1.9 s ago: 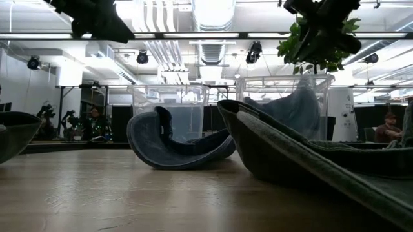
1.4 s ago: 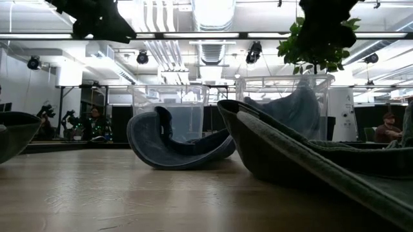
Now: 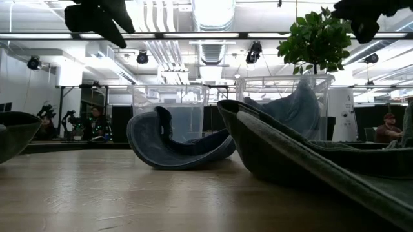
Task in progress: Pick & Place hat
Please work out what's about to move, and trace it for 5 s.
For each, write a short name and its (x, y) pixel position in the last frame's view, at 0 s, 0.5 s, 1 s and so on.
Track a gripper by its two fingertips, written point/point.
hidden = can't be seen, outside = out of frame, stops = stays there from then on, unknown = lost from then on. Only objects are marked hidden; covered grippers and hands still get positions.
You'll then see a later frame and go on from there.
blue denim visor hat: (179, 143) (179, 143) (179, 143) (179, 143) (179, 143) (179, 144) (176, 141) (170, 116) (176, 45) hidden hidden
robot's left gripper: (122, 42)/(128, 30) (120, 62)/(132, 52) (122, 78)/(137, 70) (135, 80)/(152, 69) (140, 97)/(159, 89) (137, 124)/(157, 119) (144, 132)/(146, 132) (142, 100)/(142, 100) (131, 33)/(131, 33) outside outside
robot's right gripper: (334, 9)/(332, 14) (334, 11)/(332, 17) outside/(335, 5) (336, 12)/(333, 18) (337, 13)/(333, 20) (337, 10)/(333, 17) stops

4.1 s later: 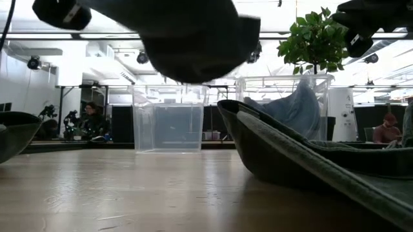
blue denim visor hat: (177, 29) hidden hidden (235, 2) (238, 8) (239, 15) (236, 16) (233, 15) (234, 15) (236, 15) (238, 16)
robot's left gripper: (131, 23)/(131, 23) outside outside outside (209, 4)/(209, 4) (206, 8)/(206, 8) (205, 9)/(205, 9) (201, 7)/(201, 7) (201, 4)/(201, 4) stops
robot's right gripper: (337, 10)/(333, 17) (337, 10)/(333, 17) (337, 10)/(333, 17) (335, 7)/(332, 13) outside outside outside outside outside/(274, 10) (252, 1)/(260, 15) (250, 10)/(252, 12)

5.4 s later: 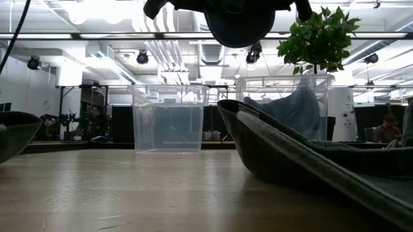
blue denim visor hat: (239, 16) (256, 16) (271, 52) (273, 72) (278, 83) (281, 104) (280, 109) (280, 111) stops
robot's left gripper: (201, 7)/(204, 5) outside (171, 4)/(173, 3) (167, 16)/(169, 15) (167, 16)/(169, 15) (166, 17)/(168, 16) (166, 17)/(168, 17) (165, 18)/(167, 17) (152, 22)/(153, 21) (132, 19)/(133, 17) (136, 18)/(138, 16)
robot's right gripper: (253, 9)/(253, 10) (270, 17)/(270, 17) (286, 49)/(286, 49) (293, 70)/(293, 70) (292, 72)/(294, 73) (290, 71)/(297, 75) (294, 61)/(299, 65) (307, 43)/(311, 47) (353, 5)/(354, 12) outside outside

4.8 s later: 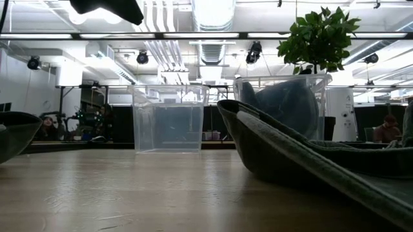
dark green visor hat: (329, 164) (329, 164) (329, 164) (328, 164) (321, 151) (308, 67) (286, 11) (266, 3) hidden hidden hidden
robot's left gripper: (135, 18)/(137, 16) (134, 25)/(135, 24) (126, 38)/(127, 37) (117, 17)/(118, 14) (105, 31)/(105, 28) (103, 34)/(103, 30) (103, 32)/(102, 28) (103, 28)/(102, 24) stops
robot's right gripper: outside outside outside outside (412, 106)/outside (385, 101)/(386, 102) outside outside outside outside outside

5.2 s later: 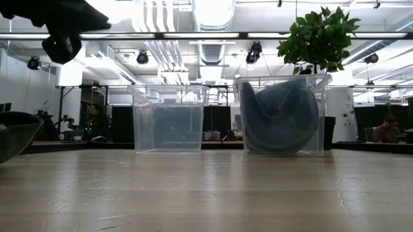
dark green visor hat: hidden hidden hidden (209, 6) (208, 7) (203, 7) (198, 10) hidden hidden hidden hidden
robot's left gripper: (105, 20)/(104, 15) outside outside outside outside outside outside (159, 0)/(159, 0) outside outside outside
robot's right gripper: outside outside outside outside outside outside outside outside (274, 24)/(280, 29) (281, 34)/(283, 37) (283, 39)/(285, 42)

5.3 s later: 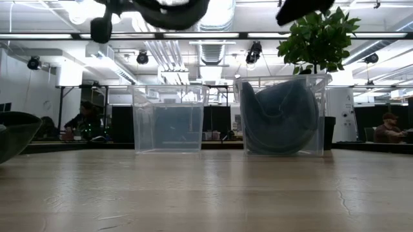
dark green visor hat: (172, 9) (177, 50) (181, 85) (180, 93) (181, 93) (180, 95) (182, 97) (182, 102) (182, 108) (180, 121) (179, 130)
clear plastic bin: (168, 119) (168, 119) (172, 118) (179, 118) (180, 118) stops
robot's left gripper: (151, 6)/(151, 6) (157, 49)/(157, 49) (161, 73)/(161, 73) (158, 80)/(159, 80) (158, 80)/(159, 80) (158, 80)/(159, 80) (157, 80)/(164, 75) (158, 77)/(164, 71) (151, 71)/(157, 66) (149, 57)/(155, 52) (126, 65)/(132, 59)
robot's right gripper: (279, 20)/(280, 25) outside outside outside outside outside stops

